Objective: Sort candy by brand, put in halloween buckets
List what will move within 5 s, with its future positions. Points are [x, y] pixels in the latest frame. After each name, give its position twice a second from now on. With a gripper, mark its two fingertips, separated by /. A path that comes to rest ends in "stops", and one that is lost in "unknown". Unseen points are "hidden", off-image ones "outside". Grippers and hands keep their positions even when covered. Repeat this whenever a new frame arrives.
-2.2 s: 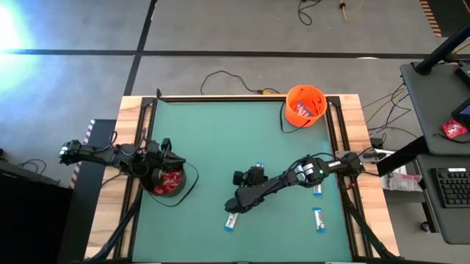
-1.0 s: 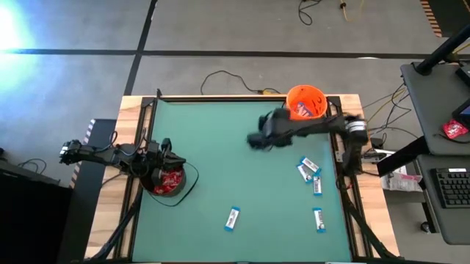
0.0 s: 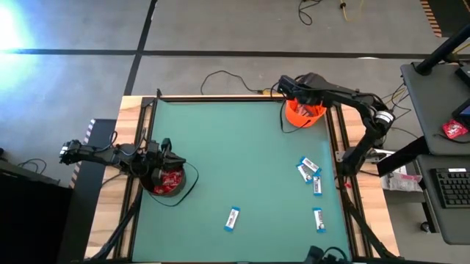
robot's right gripper: [311, 96]/[315, 97] [305, 100]/[309, 101] [300, 101]/[306, 103] [308, 88]/[318, 90] [294, 117]/[304, 119] [269, 184]/[278, 187] [246, 207]/[254, 212] [233, 218]/[237, 221] [234, 223]/[234, 224] [234, 222]/[234, 222] [228, 222]/[228, 222]

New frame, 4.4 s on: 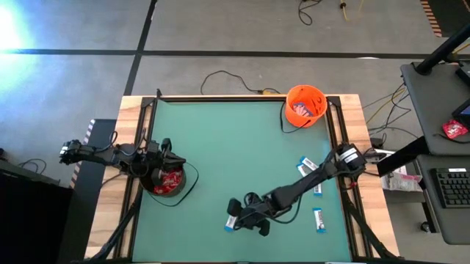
blue and white candy bar: [232, 219] hidden hidden hidden [292, 187] hidden hidden [292, 186] stops
robot's right gripper: [235, 224]/[235, 224] [229, 220]/[229, 220] [252, 209]/[252, 209] [283, 185]/[283, 185] [274, 180]/[275, 180] [282, 180]/[290, 181] [286, 183]/[298, 183] [294, 189]/[305, 188] [287, 187]/[299, 184] [286, 182]/[297, 181] [286, 183]/[296, 181]

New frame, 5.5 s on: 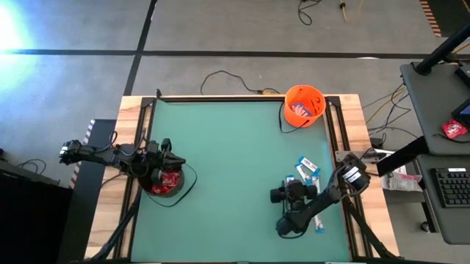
blue and white candy bar: [290, 186] [290, 186] hidden hidden hidden hidden hidden [300, 109] stops
robot's right gripper: [286, 184]/[296, 183] [288, 182]/[295, 181] [288, 182]/[293, 182] [296, 168]/[301, 167] [302, 144]/[308, 144] [307, 109]/[313, 110] [309, 95]/[314, 96] [304, 101]/[308, 102] [301, 103]/[306, 103] [298, 97]/[308, 98] [301, 78]/[314, 78]

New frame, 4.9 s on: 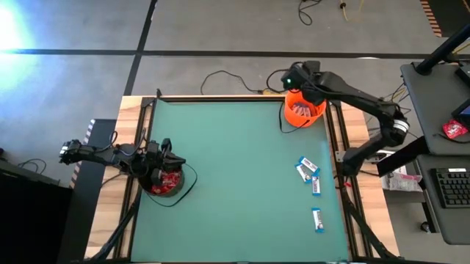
robot's right gripper: [301, 76]/[314, 77] [302, 104]/[314, 107] [295, 133]/[306, 135] [310, 156]/[322, 157] [312, 171]/[323, 170] [305, 172]/[315, 169] [303, 173]/[313, 170] [297, 175]/[306, 173] [294, 174]/[304, 171] [295, 174]/[304, 172] [298, 177]/[307, 173]

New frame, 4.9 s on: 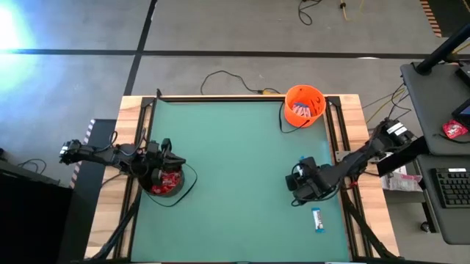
blue and white candy bar: [303, 173] [297, 173] [292, 172] [292, 172] [292, 172] [292, 172] [292, 172] hidden hidden hidden hidden
robot's right gripper: [297, 175]/[306, 172] [296, 177]/[306, 173] [286, 172]/[295, 170] [287, 166]/[297, 164] [295, 173]/[305, 172] [299, 185]/[309, 183] [295, 186]/[305, 183] [288, 182]/[298, 180] [282, 169]/[292, 171] [288, 165]/[298, 169] [268, 168]/[278, 170]

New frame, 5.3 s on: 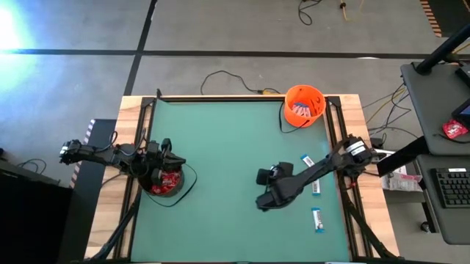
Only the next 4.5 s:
blue and white candy bar: [275, 175] hidden [272, 177] hidden hidden [302, 105] [302, 109] stops
robot's right gripper: [273, 172]/[283, 175] [268, 177]/[278, 178] [272, 183]/[276, 183] [284, 172]/[289, 172] [294, 129]/[299, 130] [302, 92]/[306, 93] [299, 101]/[303, 102] [299, 95]/[307, 98] [317, 107]/[327, 112] [317, 152]/[322, 153]

